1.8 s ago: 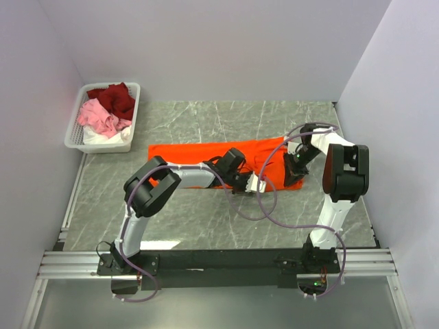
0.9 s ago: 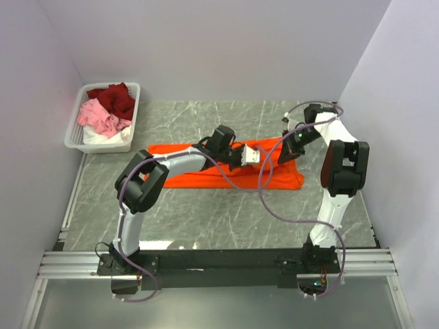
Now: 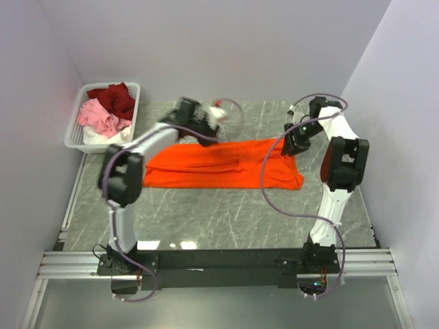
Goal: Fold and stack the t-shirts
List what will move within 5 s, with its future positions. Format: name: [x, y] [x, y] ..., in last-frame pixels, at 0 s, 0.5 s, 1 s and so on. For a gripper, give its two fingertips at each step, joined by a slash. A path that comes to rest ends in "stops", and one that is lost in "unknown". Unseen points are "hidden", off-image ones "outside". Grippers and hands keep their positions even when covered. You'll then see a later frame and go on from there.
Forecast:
robot's left gripper: [215, 137]/[218, 142] [143, 156]/[152, 157] [136, 163]/[146, 165] [138, 170]/[146, 170] [141, 178]/[148, 178] [145, 181]/[147, 181] [147, 181]/[147, 181] [146, 181]/[146, 181] [147, 181]/[147, 181] [144, 180]/[144, 180] [140, 196]/[140, 196]
robot's right gripper: [282, 155]/[288, 156] [291, 179]/[299, 179] [292, 182]/[299, 182] [291, 182]/[298, 182] [289, 184]/[296, 184] [288, 185]/[295, 185] [291, 179]/[299, 179] [291, 180]/[297, 180] [291, 182]/[295, 182] [298, 182]/[298, 182] [301, 183]/[301, 183]

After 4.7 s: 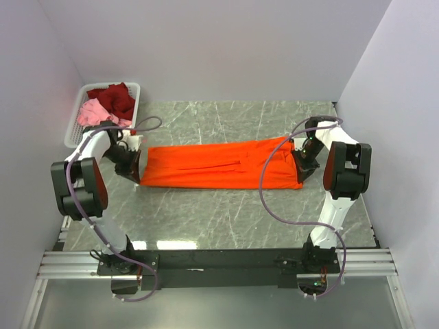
orange t-shirt: [224, 165] [225, 170] [238, 164] [241, 162] [240, 163] [234, 172] [228, 180] [224, 181] stops
robot's left gripper: [140, 182]/[140, 182] [140, 196]/[142, 196] [140, 167]/[145, 168] [173, 163]/[176, 166] [185, 177]/[185, 177] [178, 208]/[179, 211] [177, 173]/[180, 175] [168, 168]/[171, 169] [176, 169]/[179, 171] [221, 187]/[221, 190] [236, 203]/[236, 205]
robot's right gripper: [300, 183]/[300, 183] [302, 183]/[302, 183] [309, 153]/[309, 153] [314, 120]/[326, 116] [305, 134]/[306, 134] [291, 143]/[291, 143] [271, 142]/[271, 142] [251, 135]/[251, 135] [244, 106]/[244, 106] [276, 127]/[276, 127] [279, 137]/[279, 137]

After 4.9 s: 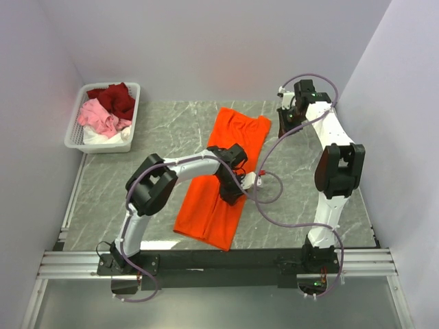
orange t-shirt: [222, 178] [233, 177] [239, 176] [237, 174] [235, 173] [235, 173] [235, 173] [235, 173] [235, 173] [235, 172] [235, 163]
robot's left gripper: [233, 203]/[233, 206] [256, 190]/[256, 196] [220, 160]/[222, 165] [220, 166]/[223, 166] [206, 160]/[210, 160] [195, 133]/[206, 145] [193, 186]/[193, 209] [207, 223]/[203, 237] [206, 228]/[201, 241] [207, 231]/[206, 233] [208, 209]/[208, 209]
robot's right gripper: [279, 137]/[279, 137] [279, 130]/[279, 130] [255, 139]/[255, 139] [259, 144]/[259, 144] [255, 136]/[255, 136] [251, 101]/[263, 93] [256, 189]/[261, 169] [257, 245]/[254, 231] [253, 240]/[251, 228] [250, 235]/[249, 233] [249, 213]/[249, 213]

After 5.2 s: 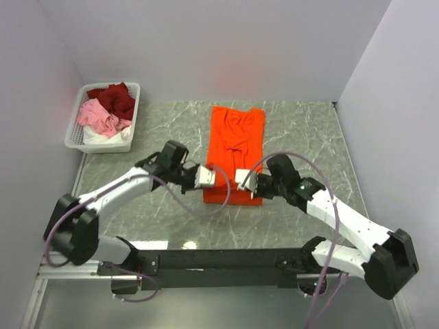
orange t-shirt: [235, 156] [235, 151] [235, 147] [235, 147] [235, 147] [235, 147] [235, 145] [235, 146] [230, 179] [229, 178] [230, 176]
robot's left gripper: [207, 188]/[207, 188] [210, 154]/[210, 154] [207, 146]/[208, 150] [192, 142]/[194, 152] [204, 175]/[201, 189] [209, 178]/[206, 187] [206, 177]/[206, 177] [202, 166]/[202, 166] [196, 174]/[196, 174] [200, 153]/[200, 153] [202, 150]/[202, 150]
robot's right gripper: [252, 188]/[252, 188] [255, 157]/[255, 157] [253, 148]/[254, 144] [262, 149]/[264, 142] [254, 189]/[255, 180] [252, 189]/[252, 181] [250, 183]/[250, 183] [253, 172]/[253, 172] [255, 178]/[255, 178] [251, 155]/[251, 155] [253, 160]/[253, 160]

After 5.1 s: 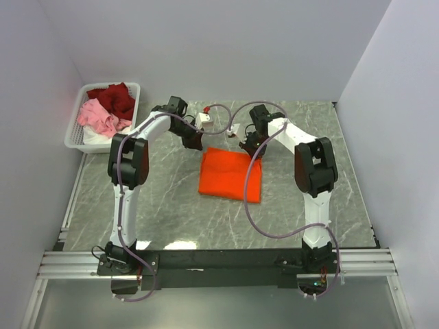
orange t-shirt: [230, 175] [232, 170] [232, 170] [232, 170] [235, 168] [279, 159] [298, 155] [300, 153] [310, 150] [324, 146] [331, 144]
robot's left gripper: [203, 149]/[203, 150] [198, 140]/[200, 143] [193, 138]/[199, 142] [179, 131]/[194, 131] [171, 133]/[187, 133] [164, 130]/[180, 130] [163, 126]/[180, 127] stops
robot's right gripper: [253, 159]/[253, 159] [249, 149]/[249, 149] [246, 142]/[258, 130] [217, 163]/[233, 154] [227, 175]/[243, 166] [295, 156]/[312, 150] [298, 144]/[317, 138] [280, 160]/[297, 157] [306, 157]/[320, 156] [318, 145]/[335, 144] [330, 163]/[347, 163]

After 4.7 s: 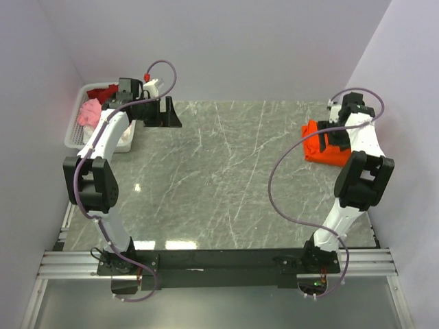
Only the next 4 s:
orange t-shirt: [331, 144] [331, 144] [329, 144] [318, 145] [314, 145] [314, 145] [315, 127] [316, 116] [316, 115]
robot's left gripper: [165, 125]/[181, 125] [166, 126]/[182, 125] [165, 127]/[181, 127] [165, 127]/[181, 127] [164, 128]/[180, 128] [163, 129]/[180, 129] [162, 130]/[179, 130] [161, 130]/[178, 130] [161, 109]/[178, 111]
robot's right gripper: [322, 152]/[340, 151] [333, 143]/[349, 143] [324, 146]/[336, 146] [309, 147]/[321, 146] [305, 142]/[321, 141] [304, 170]/[320, 170] [305, 148]/[320, 148] [305, 132]/[320, 132] [308, 106]/[326, 105]

